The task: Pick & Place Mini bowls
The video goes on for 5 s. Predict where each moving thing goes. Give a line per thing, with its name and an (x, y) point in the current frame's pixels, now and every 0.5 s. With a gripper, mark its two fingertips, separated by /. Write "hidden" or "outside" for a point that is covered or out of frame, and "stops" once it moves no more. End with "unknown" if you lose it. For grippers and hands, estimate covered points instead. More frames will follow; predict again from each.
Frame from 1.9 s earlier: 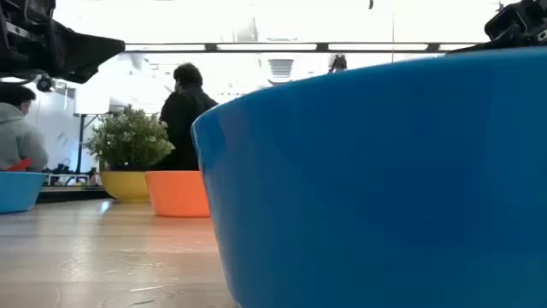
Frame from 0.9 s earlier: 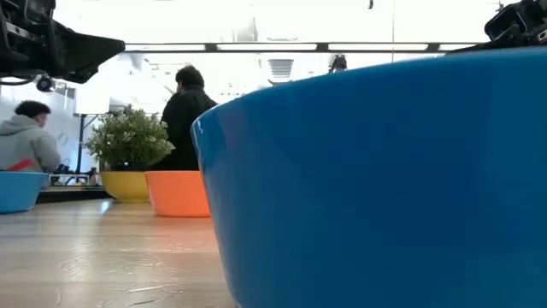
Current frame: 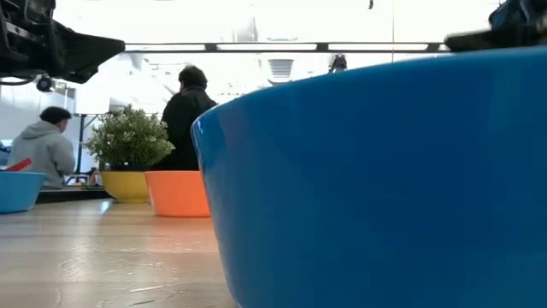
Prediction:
robot's left gripper: (121, 50)/(121, 50) (121, 51)/(121, 51) (121, 51)/(121, 51) (121, 51)/(121, 51) (121, 51)/(121, 51) (121, 51)/(121, 51) (121, 51)/(121, 51) (121, 51)/(121, 51) (121, 50)/(121, 50) (121, 30)/(121, 30) (135, 39)/(135, 39)
robot's right gripper: (442, 52)/(442, 52) (444, 35)/(444, 35) (441, 14)/(441, 14) (413, 35)/(413, 35) (410, 32)/(410, 32) (420, 57)/(420, 57) (450, 93)/(450, 93) (451, 99)/(451, 99) (453, 101)/(453, 101) (442, 115)/(447, 116) (430, 142)/(437, 141)

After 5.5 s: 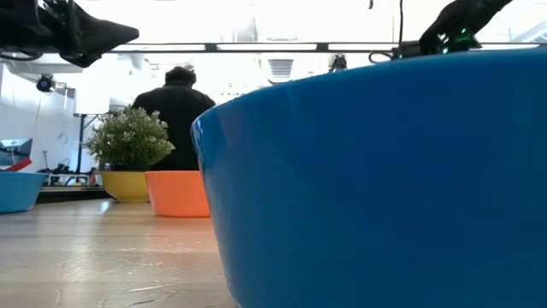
robot's left gripper: (140, 41)/(140, 41) (140, 43)/(140, 43) (141, 47)/(141, 47) stops
robot's right gripper: (425, 168)/(431, 168) (421, 185)/(426, 184) (424, 194)/(429, 193) (425, 205)/(429, 204) (426, 200)/(426, 200) (424, 157)/(424, 157) (404, 106)/(404, 106) (379, 102)/(379, 102) (357, 126)/(357, 126) (357, 132)/(357, 132) (357, 132)/(357, 132)

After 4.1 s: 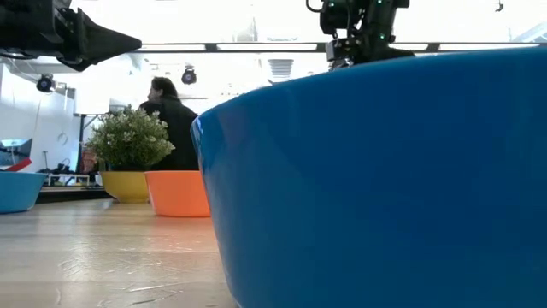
robot's right gripper: (356, 127)/(356, 127) (357, 131)/(357, 131) (357, 132)/(357, 132) (357, 135)/(357, 135) (356, 135)/(356, 135) (356, 135)/(356, 135) (355, 135)/(355, 135) (354, 135)/(353, 135) (356, 135)/(350, 134) (350, 125)/(344, 124) (346, 69)/(343, 69)

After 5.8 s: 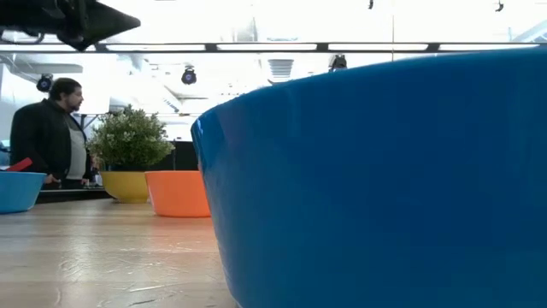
robot's left gripper: (146, 27)/(146, 27) (154, 21)/(154, 21) (159, 16)/(159, 16) (165, 19)/(164, 19) stops
robot's right gripper: (385, 3)/(379, 7) outside/(389, 1) outside/(409, 3) (428, 4)/(421, 13) (460, 54)/(456, 62) (480, 131)/(481, 134) (509, 170)/(504, 168) (510, 190)/(501, 188) (506, 199)/(496, 196) (514, 205)/(503, 202) (517, 217)/(507, 213)

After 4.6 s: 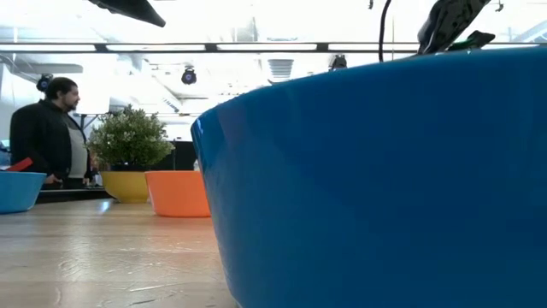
small orange bowl: hidden hidden hidden hidden hidden (400, 44) (368, 35) (346, 27) (332, 22) (328, 23) (327, 23)
robot's left gripper: (165, 20)/(164, 20) (165, 20)/(164, 20) (165, 20)/(164, 20) (165, 20)/(164, 20) (167, 18)/(167, 18) (191, 4)/(191, 4) outside outside outside outside outside
robot's right gripper: (514, 207)/(503, 203) (518, 218)/(508, 214) (515, 216)/(514, 215) (500, 198)/(500, 198) (453, 132)/(453, 132) (404, 71)/(404, 71) (375, 55)/(375, 55) (354, 41)/(354, 41) (345, 40)/(345, 40) stops

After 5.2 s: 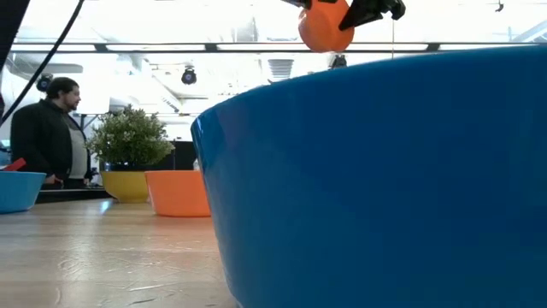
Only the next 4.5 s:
small orange bowl: (327, 23) (326, 24) (324, 24) (322, 26) (312, 20) (286, 9) (275, 25) (279, 61) hidden hidden
robot's left gripper: (297, 2)/(306, 4) (297, 9)/(301, 10) (297, 10)/(297, 10) (294, 11)/(294, 11) (284, 4)/(284, 4) outside (267, 16)/(267, 16) (260, 62)/(260, 62) (259, 91)/(259, 91) (270, 103)/(270, 103)
robot's right gripper: (341, 41)/(341, 41) (341, 41)/(341, 41) (341, 42)/(342, 42) (335, 37)/(341, 39) (350, 15)/(355, 20) outside outside outside outside/(377, 1) outside

